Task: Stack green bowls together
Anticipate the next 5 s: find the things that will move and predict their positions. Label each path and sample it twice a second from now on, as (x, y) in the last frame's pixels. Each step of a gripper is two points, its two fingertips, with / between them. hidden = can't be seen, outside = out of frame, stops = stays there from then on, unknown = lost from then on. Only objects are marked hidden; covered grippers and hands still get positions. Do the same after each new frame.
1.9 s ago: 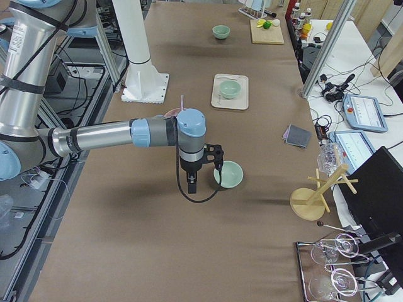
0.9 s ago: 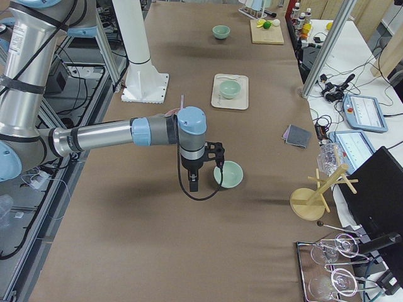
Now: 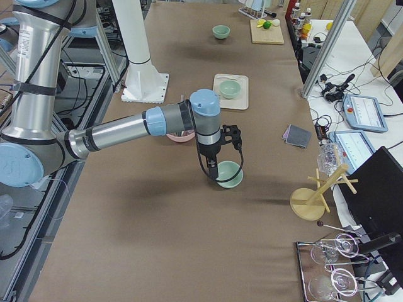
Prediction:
light green bowl: (221, 31) (221, 31) (221, 31) (221, 31) (221, 31) (221, 31) (221, 31) (222, 31) (223, 30) (225, 34) (227, 50)
robot's left gripper: outside outside outside (239, 3)/(234, 8) (232, 18)/(228, 22) (226, 22)/(223, 26) (225, 25)/(222, 28) (223, 27)/(223, 28) (225, 26)/(225, 27) (227, 26)/(227, 26) (229, 41)/(229, 41)
robot's right gripper: (208, 160)/(211, 179) (215, 156)/(219, 176) (214, 161)/(217, 180) (211, 164)/(215, 183) stops

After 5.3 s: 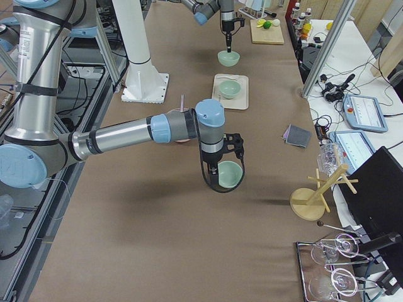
light green bowl: (229, 59) (230, 68) (231, 78) (232, 85) (231, 86) (230, 87) stops
robot's left gripper: (229, 52)/(229, 52) (230, 67)/(230, 68) (232, 76)/(232, 76) (232, 77)/(232, 77) (230, 78)/(230, 79) (229, 79)/(230, 79) (228, 80)/(228, 80) (228, 80)/(228, 80) (227, 77)/(227, 80) (224, 56)/(221, 62) (229, 32)/(225, 39)

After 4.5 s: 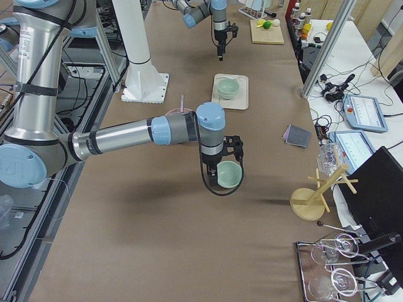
light green bowl: (229, 174) (229, 174) (229, 174) (229, 174) (229, 174) (228, 174) (228, 175) (229, 170) (236, 146) (243, 123) (245, 104)
robot's left gripper: (224, 57)/(222, 64) (229, 33)/(224, 40) (235, 13)/(229, 18) (236, 5)/(230, 10) (235, 5)/(229, 10) (235, 5)/(229, 10) (235, 5)/(229, 10) (235, 5)/(229, 10) (235, 4)/(229, 9) (233, 2)/(228, 8) outside
robot's right gripper: (210, 164)/(213, 183) (209, 163)/(211, 183) (214, 168)/(215, 187) (219, 172)/(221, 190) (227, 174)/(228, 190) (228, 177)/(228, 188) (226, 181)/(226, 191) (225, 186)/(225, 190) (231, 176)/(231, 177) (244, 144)/(244, 145) (245, 112)/(245, 113)

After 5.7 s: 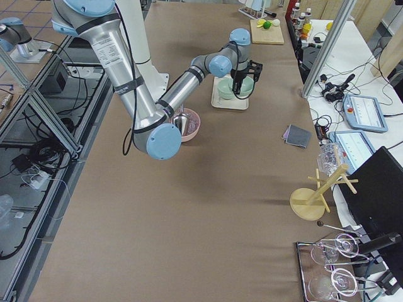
light green bowl: (241, 86) (236, 85) (231, 84) (228, 83) stops
robot's right gripper: (237, 92)/(237, 93) (231, 84)/(231, 84) (225, 86)/(225, 87) (224, 89)/(224, 90) (225, 91)/(224, 92) (225, 91)/(224, 94) (230, 85)/(226, 94) (241, 87)/(238, 98) (249, 105)/(249, 117) (244, 138)/(247, 153) (229, 172)/(231, 190)

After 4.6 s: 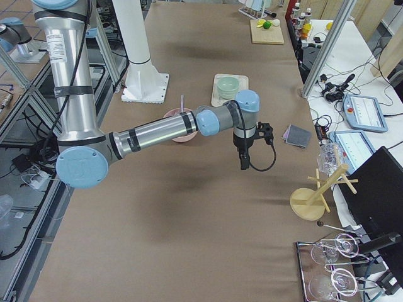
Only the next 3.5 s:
robot's right gripper: (242, 146)/(245, 162) (225, 177)/(226, 196) (214, 188)/(214, 208) stops

